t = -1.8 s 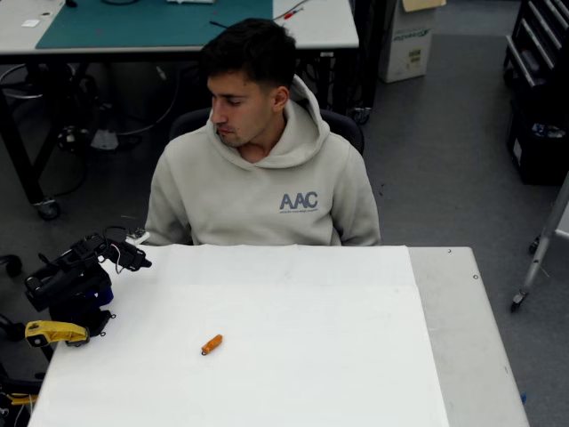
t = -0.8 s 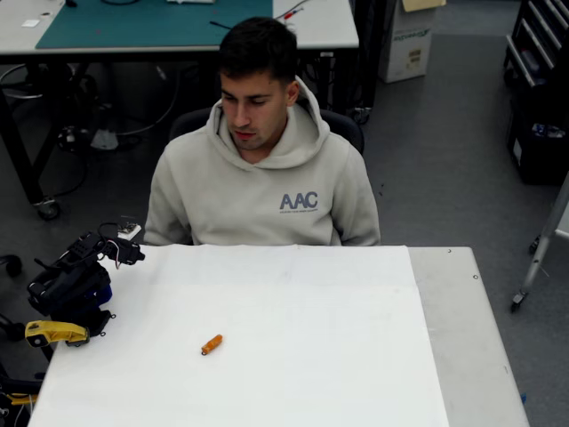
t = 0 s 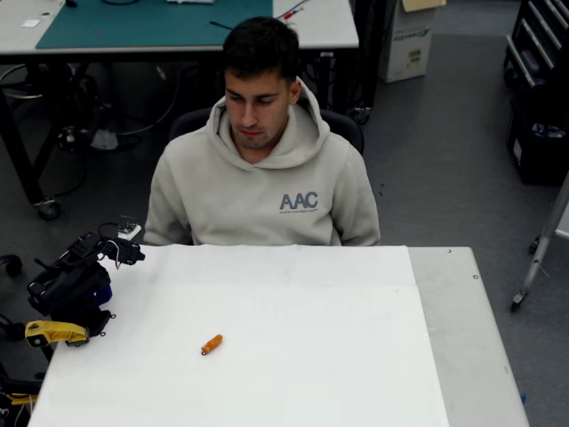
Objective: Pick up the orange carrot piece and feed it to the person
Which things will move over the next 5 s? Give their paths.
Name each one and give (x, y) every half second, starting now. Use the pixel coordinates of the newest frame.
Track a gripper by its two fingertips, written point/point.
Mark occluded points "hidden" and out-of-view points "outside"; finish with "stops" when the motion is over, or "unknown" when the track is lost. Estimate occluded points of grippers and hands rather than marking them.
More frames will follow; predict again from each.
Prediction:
gripper: (145, 257)/(145, 257) (145, 257)/(145, 257) (145, 257)/(145, 257) (145, 256)/(145, 256) (146, 256)/(146, 256) (156, 246)/(156, 246) (176, 250)/(176, 250) (193, 275)/(193, 275) (204, 308)/(204, 308) (206, 330)/(206, 330) (205, 341)/(205, 341)

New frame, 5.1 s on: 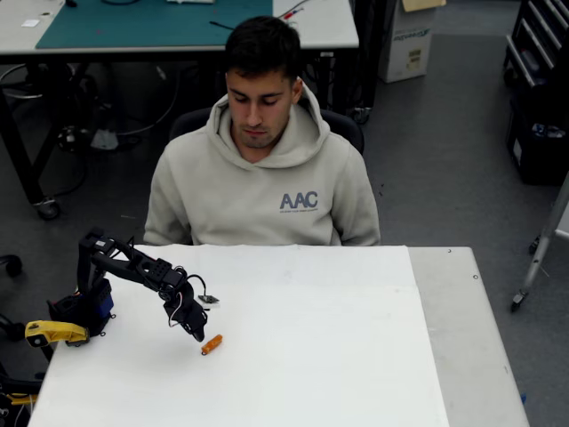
gripper: (205, 342)/(205, 342) (206, 340)/(206, 341) (206, 342)/(214, 350) (205, 343)/(214, 352) (203, 346)/(212, 356) (203, 346)/(212, 356) (202, 348)/(211, 357) (207, 348)/(216, 357) (211, 347)/(216, 353) (210, 352)/(213, 355) (210, 353)/(213, 356)

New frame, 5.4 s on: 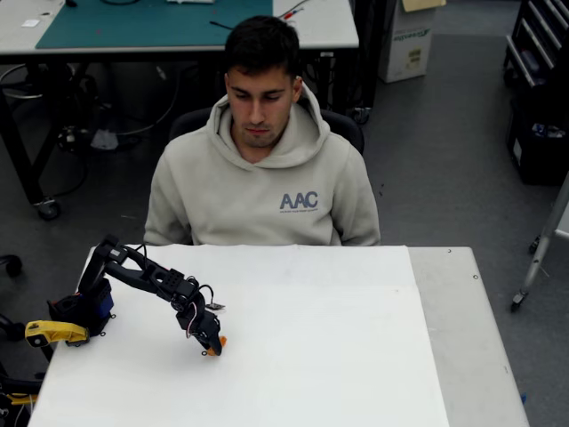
orange carrot piece: (216, 346) (225, 329) (235, 313) (251, 275) (266, 228) (262, 190) (251, 167) (253, 157) (254, 148) stops
gripper: (211, 354)/(218, 359) (199, 355)/(202, 358) (219, 333)/(222, 335) (251, 284)/(254, 285) (272, 237)/(274, 237) (269, 193)/(270, 190) (256, 168)/(257, 165) (253, 146)/(252, 142) (259, 147)/(258, 144) (260, 150)/(259, 146) (261, 151)/(260, 148)

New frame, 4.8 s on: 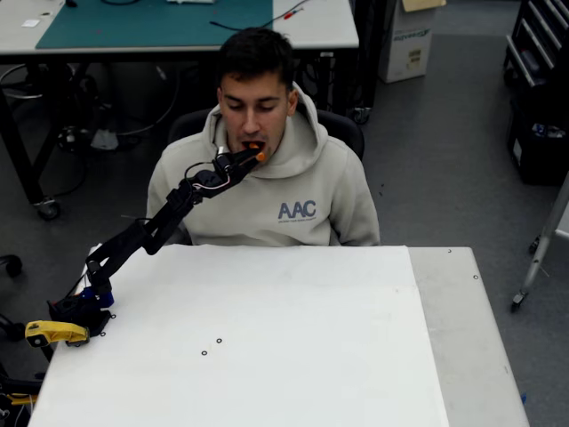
orange carrot piece: (257, 152) (255, 150) (256, 147) (258, 143) (260, 141) stops
gripper: (262, 151)/(261, 148) (260, 149)/(259, 146) (259, 148)/(256, 137) (269, 160)/(266, 149) (269, 161)/(268, 161) (269, 163)/(269, 163) (248, 175)/(248, 175) (192, 159)/(192, 159) (173, 168)/(173, 168) (164, 214)/(164, 214) (159, 260)/(159, 260)

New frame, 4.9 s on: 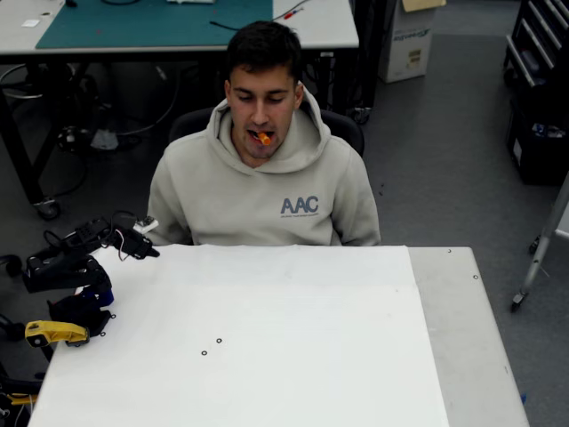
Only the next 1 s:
gripper: (162, 251)/(162, 252) (158, 263)/(158, 263) (157, 268)/(157, 269)

